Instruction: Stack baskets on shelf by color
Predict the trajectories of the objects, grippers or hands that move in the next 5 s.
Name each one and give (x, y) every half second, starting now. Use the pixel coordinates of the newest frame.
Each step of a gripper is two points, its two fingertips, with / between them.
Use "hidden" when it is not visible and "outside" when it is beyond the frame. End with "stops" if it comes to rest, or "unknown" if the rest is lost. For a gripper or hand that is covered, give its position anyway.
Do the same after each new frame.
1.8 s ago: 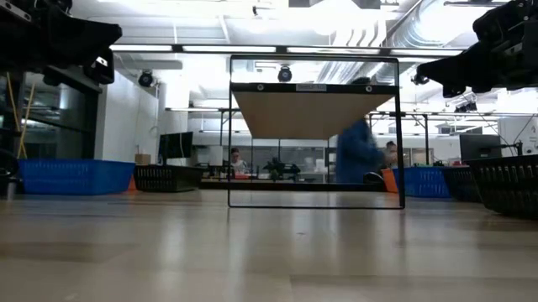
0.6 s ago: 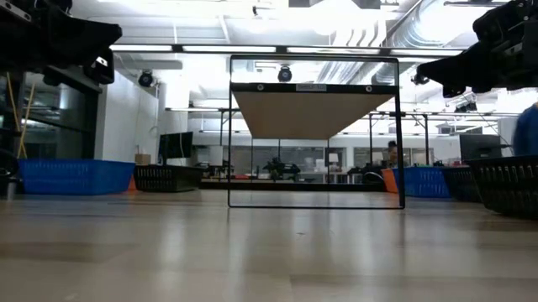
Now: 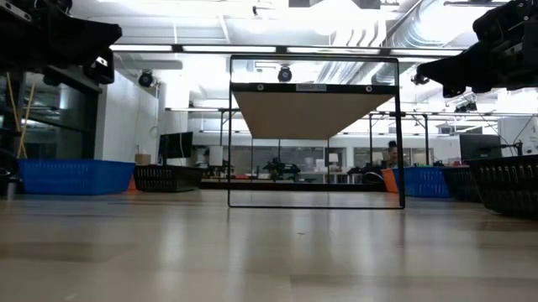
robot's right gripper: (417, 70)/(417, 70) (417, 70)/(417, 70) (417, 70)/(417, 70) (417, 70)/(417, 70) (417, 70)/(417, 70) (418, 55)/(418, 55) (397, 65)/(399, 67) (424, 143)/(442, 142) (456, 167)/(476, 161) (464, 179)/(481, 172) (475, 171)/(477, 171)

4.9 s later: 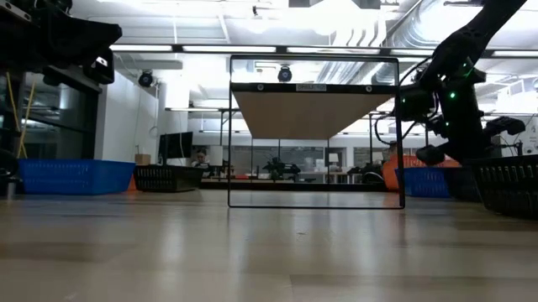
blue plastic basket: (440, 182) (443, 152) (381, 87) (316, 74) hidden hidden hidden hidden hidden hidden hidden
robot's right gripper: (474, 176)/(475, 176) (472, 136)/(473, 136) (399, 61)/(399, 61) (329, 85)/(329, 85) (321, 108)/(321, 108) (323, 110)/(326, 111) (318, 87)/(328, 93) (305, 47)/(306, 50) (283, 82)/(283, 82) (269, 101)/(269, 101) (268, 101)/(268, 101)

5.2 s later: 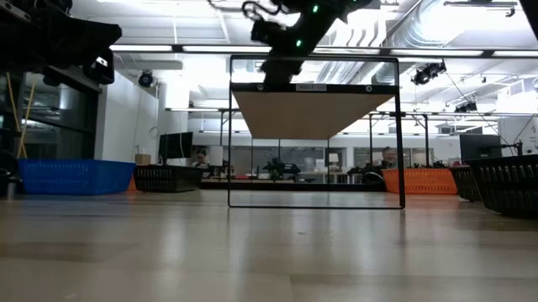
robot's left gripper: (119, 31)/(119, 31) (119, 31)/(119, 31) (119, 31)/(119, 31) (119, 31)/(119, 31) (119, 31)/(119, 31) (119, 31)/(119, 31) (119, 31)/(119, 31) (119, 30)/(119, 30) (128, 28)/(127, 27) (150, 57)/(149, 51) (146, 87)/(161, 87)
robot's right gripper: (262, 93)/(262, 93) (325, 87)/(325, 87) (330, 94)/(330, 94) (328, 101)/(328, 101) (324, 100)/(324, 100) (355, 69)/(355, 69) (403, 58)/(403, 58) (392, 16)/(392, 16) (385, 27)/(385, 27) (382, 34)/(382, 34) (381, 37)/(381, 37)

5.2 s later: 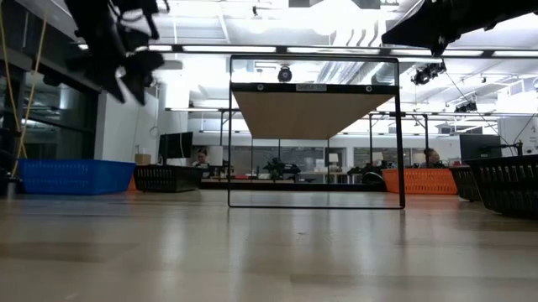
blue plastic basket: (77, 177) (77, 177) (77, 177) (77, 177) (81, 167) (113, 113) (200, 27) (236, 47) (271, 67) (298, 83) (291, 82)
robot's left gripper: (123, 104)/(140, 107) (70, 129)/(92, 136) (45, 155)/(69, 164) (33, 169)/(55, 177) (30, 167)/(31, 168) (70, 105)/(70, 105) (192, 40)/(192, 40) (286, 75)/(286, 75) (284, 87)/(284, 87) (270, 99)/(270, 99) (254, 92)/(254, 92)

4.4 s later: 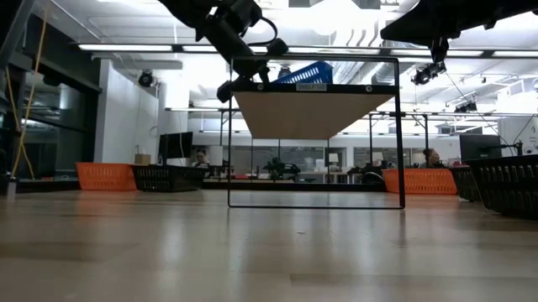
blue plastic basket: (299, 83) (292, 82) (285, 81) (288, 90) hidden hidden hidden hidden hidden hidden hidden
robot's left gripper: (272, 98)/(272, 98) (257, 92)/(257, 92) (254, 92)/(254, 92) (257, 91)/(261, 89) (246, 68)/(255, 60) (240, 3)/(240, 2) (200, 5)/(200, 5) (192, 27)/(192, 27) (190, 44)/(190, 44) (192, 43)/(192, 43) (193, 40)/(193, 40)
robot's right gripper: (381, 34)/(381, 34) (381, 34)/(381, 34) (381, 34)/(381, 34) (381, 34)/(381, 34) (381, 33)/(381, 33) (381, 33)/(381, 33) (379, 3)/(379, 3) outside/(375, 12) (405, 27)/(410, 57) outside outside

